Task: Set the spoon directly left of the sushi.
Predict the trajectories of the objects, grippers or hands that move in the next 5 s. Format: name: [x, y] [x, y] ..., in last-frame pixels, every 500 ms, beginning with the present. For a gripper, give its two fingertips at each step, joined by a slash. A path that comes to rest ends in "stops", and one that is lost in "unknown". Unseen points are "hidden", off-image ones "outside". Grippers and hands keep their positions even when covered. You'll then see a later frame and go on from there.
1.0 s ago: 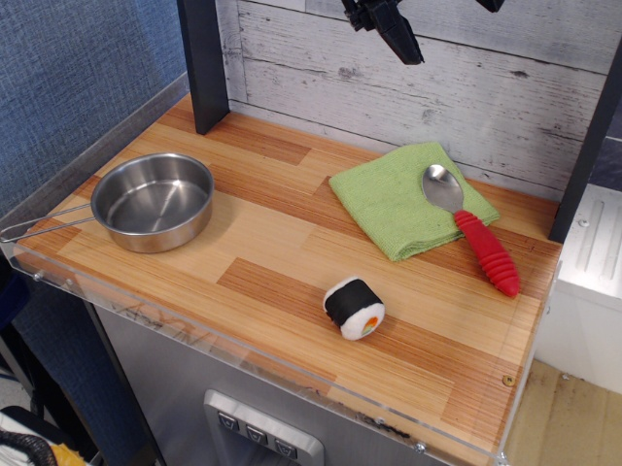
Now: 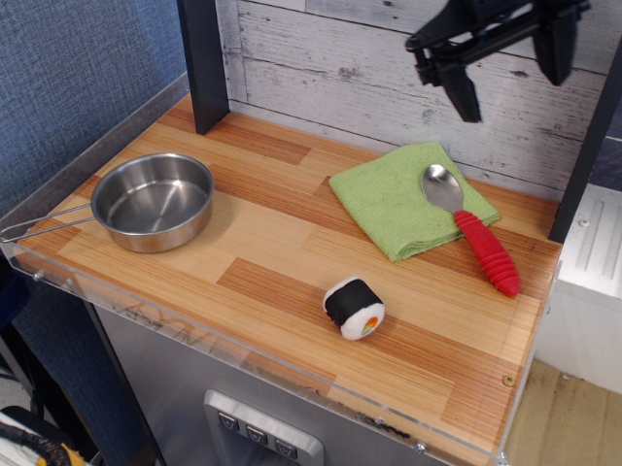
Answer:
spoon with red handle: [472, 232] [472, 232] [472, 232] [472, 232] [476, 232] [478, 232] [484, 232] [523, 217] [563, 144] [451, 102] [320, 151]
black robot gripper: [472, 120]/[558, 83] [496, 182]/[569, 141] [486, 229]/[552, 193] [479, 245]/[540, 217] [469, 259]/[533, 234] [472, 267]/[528, 249] [485, 270]/[520, 258] [519, 252]/[560, 243] [550, 178]/[598, 164] [439, 141]/[487, 121] [313, 190]/[359, 166]

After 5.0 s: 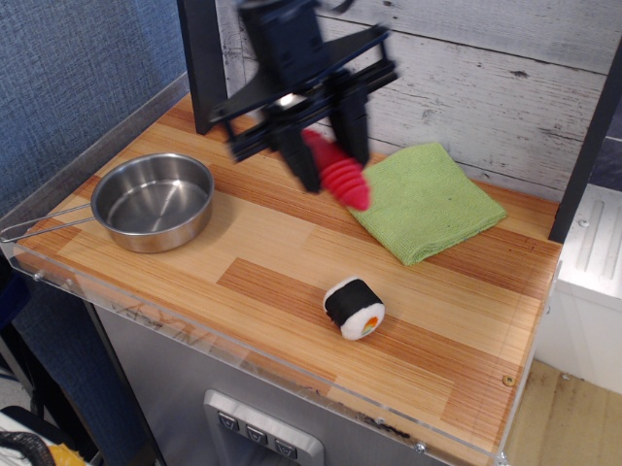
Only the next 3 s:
spoon with red handle: [320, 151] [270, 211] [273, 249] [280, 249] [284, 250] stops
black robot gripper: [313, 190]/[359, 166] [265, 249]/[309, 227] [270, 283]/[309, 266] [279, 283]/[316, 268] [283, 282]/[319, 267] [279, 289]/[327, 270] [270, 297]/[336, 272]

